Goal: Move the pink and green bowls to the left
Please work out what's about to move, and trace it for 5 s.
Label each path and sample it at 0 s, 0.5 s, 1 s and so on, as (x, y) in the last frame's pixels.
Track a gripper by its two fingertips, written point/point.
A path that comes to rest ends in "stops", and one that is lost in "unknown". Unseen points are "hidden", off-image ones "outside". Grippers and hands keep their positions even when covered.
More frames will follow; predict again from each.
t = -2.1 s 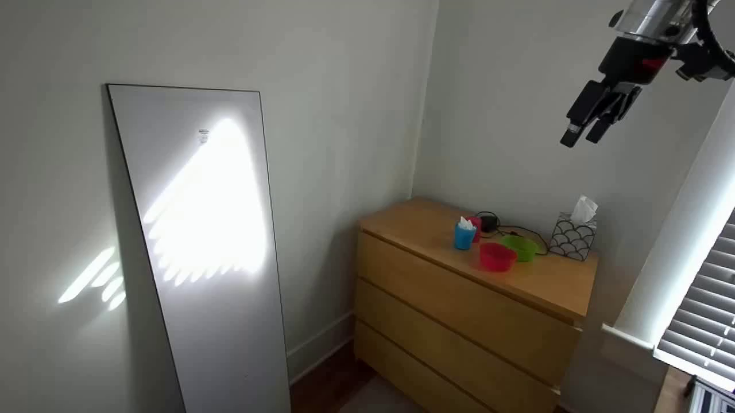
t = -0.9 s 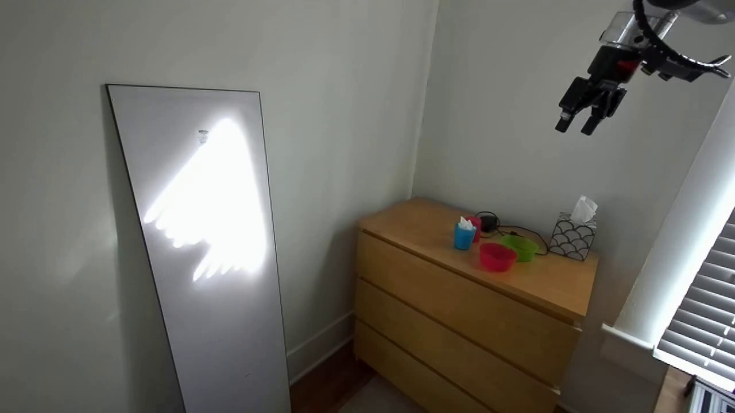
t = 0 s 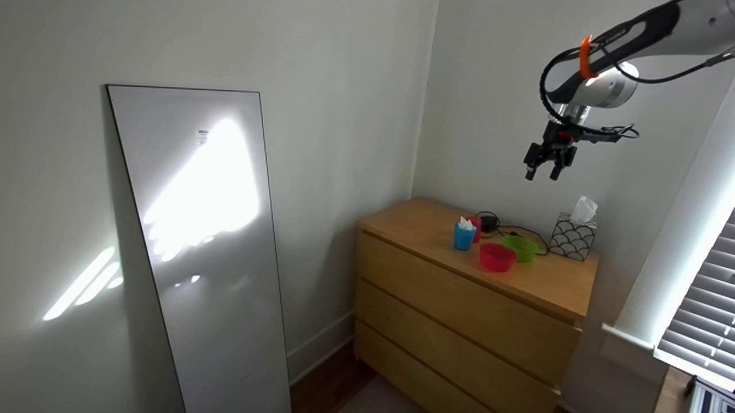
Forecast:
pink bowl: (497, 257) (497, 257) (497, 257) (497, 257) (497, 257) (497, 255) (496, 252) (496, 249) (508, 232) (521, 215) (521, 201)
green bowl: (519, 248) (519, 248) (519, 248) (519, 248) (519, 248) (518, 247) (516, 246) (516, 243) (531, 220) (547, 197) (547, 180)
gripper: (553, 179)/(531, 180) (549, 182)/(527, 183) (545, 198)/(524, 202) (532, 221)/(514, 227) (520, 231)/(505, 237) (517, 242)/(502, 248) (511, 248)/(503, 251) (506, 245)/(505, 246) (515, 241)/(513, 242) (531, 226)/(529, 227) (540, 188)/(539, 190)

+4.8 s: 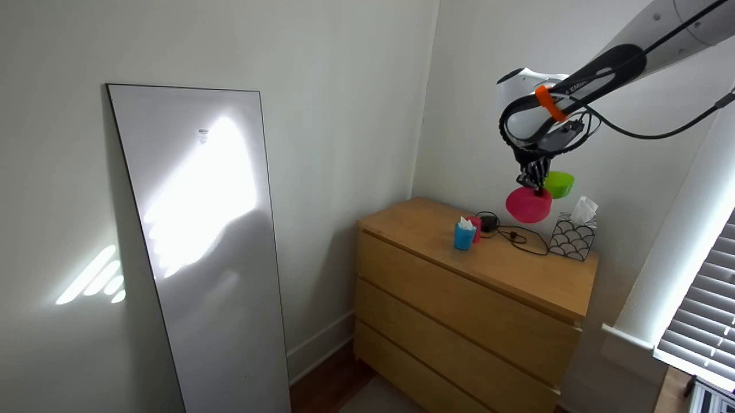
pink bowl: (528, 205) (510, 193) (492, 181) (473, 177) (453, 187) (442, 192) (442, 196) (443, 210) (442, 223) (451, 229) (459, 235)
green bowl: (556, 184) (534, 174) (513, 164) (489, 162) (467, 175) (457, 182) (455, 186) (455, 200) (461, 217) (471, 223) (482, 228)
blue cup with tissue: (464, 235) (464, 235) (464, 235) (464, 235) (464, 235) (464, 235) (464, 235) (465, 235) (467, 236) (477, 240) (486, 244)
red cup: (472, 229) (472, 229) (472, 229) (472, 229) (472, 229) (472, 229) (472, 229) (472, 229) (472, 229) (484, 235) (497, 240)
gripper: (541, 194)/(540, 195) (541, 193)/(540, 194) (514, 171)/(513, 172) (479, 169)/(478, 170) (458, 180)/(457, 181) (449, 185)/(448, 186) (448, 189)/(447, 190) (449, 205)/(448, 206) (448, 217)/(448, 218) (456, 225)/(455, 225) (467, 230)/(466, 231)

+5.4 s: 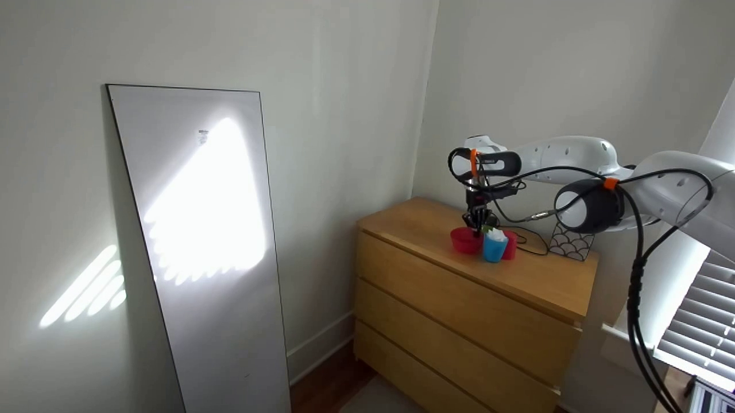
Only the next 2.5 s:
pink bowl: (466, 240) (465, 239) (465, 237) (461, 237) (451, 238) (448, 240)
green bowl: (490, 233) (490, 232) (490, 230) (487, 230) (478, 235) (474, 236)
blue cup with tissue: (494, 247) (499, 249) (505, 252) stops
red cup: (506, 244) (513, 248) (519, 251) stops
gripper: (479, 236)/(478, 237) (492, 241)/(491, 242) (485, 234)/(484, 235) (476, 231)/(475, 232) (464, 236)/(462, 236) (465, 238)/(459, 239)

